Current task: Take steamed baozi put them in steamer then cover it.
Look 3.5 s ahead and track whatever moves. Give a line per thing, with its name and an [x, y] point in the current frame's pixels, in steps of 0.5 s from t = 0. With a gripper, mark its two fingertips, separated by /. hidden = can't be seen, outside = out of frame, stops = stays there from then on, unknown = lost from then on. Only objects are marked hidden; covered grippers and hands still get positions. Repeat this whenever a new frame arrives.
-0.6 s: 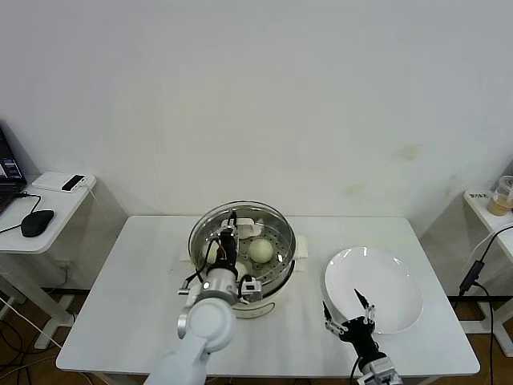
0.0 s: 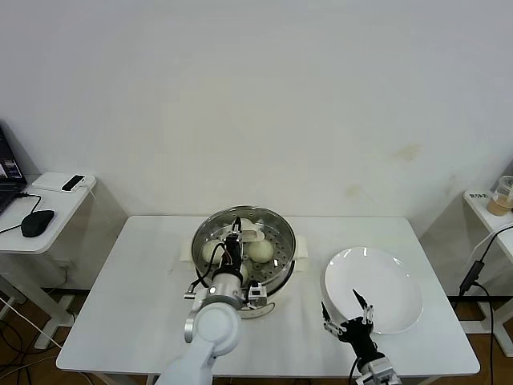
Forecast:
robot's left gripper: [239, 219]/[240, 221] [244, 221]/[245, 223] [242, 220]/[242, 222] [242, 215]/[243, 223] [237, 213]/[241, 235] [226, 216]/[234, 240] [164, 237]/[197, 253] [123, 283]/[164, 283]
robot's right gripper: [356, 292]/[326, 302] [355, 292]/[325, 303] [355, 293]/[324, 304] [353, 293]/[323, 304] [348, 296]/[318, 308] [351, 297]/[321, 308] [364, 299]/[333, 310] [370, 301]/[339, 311]

